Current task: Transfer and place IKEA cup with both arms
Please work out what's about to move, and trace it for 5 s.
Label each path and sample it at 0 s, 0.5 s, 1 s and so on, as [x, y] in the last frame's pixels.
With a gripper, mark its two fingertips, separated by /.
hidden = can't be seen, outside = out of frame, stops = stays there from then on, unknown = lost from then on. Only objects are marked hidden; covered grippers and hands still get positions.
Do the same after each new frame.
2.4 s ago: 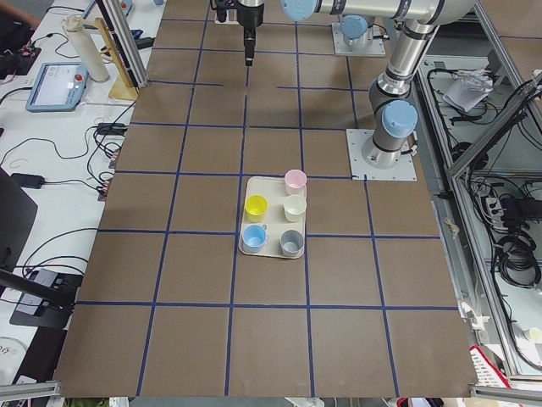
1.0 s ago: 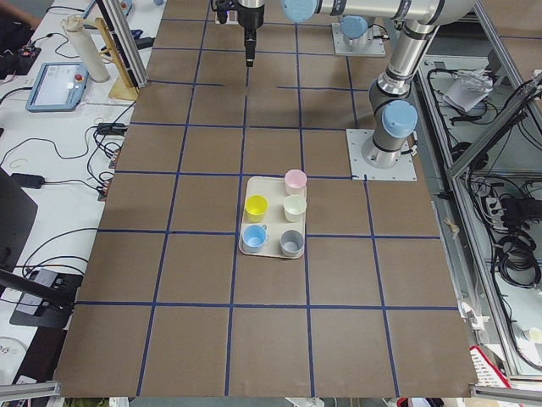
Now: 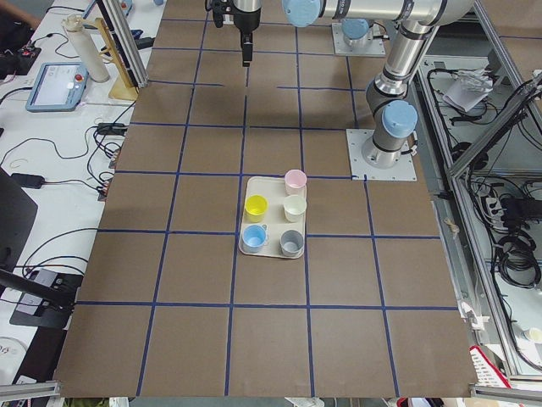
robot's left gripper: [246, 66]/[244, 46] [250, 72]/[250, 48] [251, 83]/[251, 56] [253, 75]/[249, 48] [252, 40]/[247, 13] [251, 36]/[244, 12] [255, 30]/[248, 6] [258, 22]/outside [256, 20]/outside [253, 17]/outside [252, 13]/outside

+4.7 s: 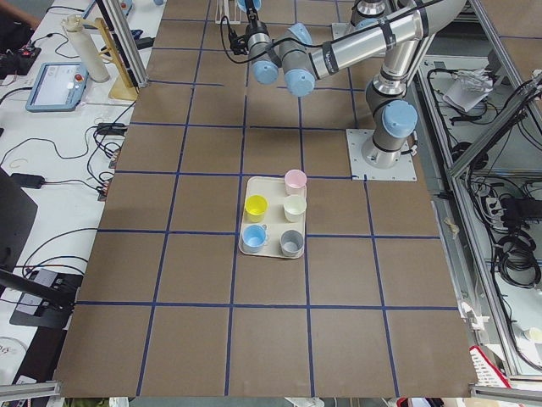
light blue cup: [249, 3] [251, 2] [252, 3] [254, 8] [255, 11] hidden [262, 132] [255, 164] [256, 173] [257, 177] [258, 178]
robot's left gripper: [253, 16]/outside [252, 10]/[250, 1] [253, 6]/[253, 5] [254, 8]/[254, 7] [259, 35]/[258, 34] [265, 93]/[265, 92] [262, 142]/[262, 141] [255, 171]/[255, 170] [255, 182]/[255, 181] stops

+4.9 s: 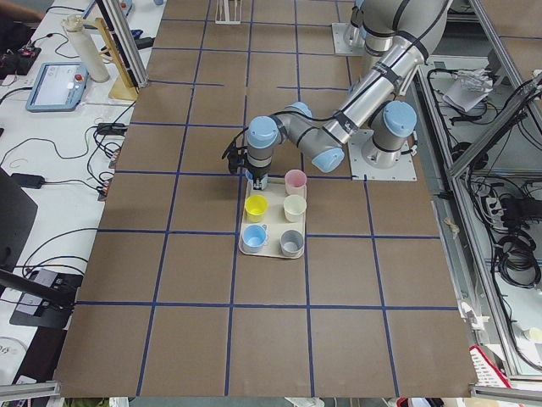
robot's left gripper: [257, 184]/[257, 184] [257, 187]/[257, 181] [253, 184]/[254, 163] [240, 136]/[239, 115] [244, 87]/[242, 70] [251, 73]/[249, 56] [253, 69]/[250, 51] stops

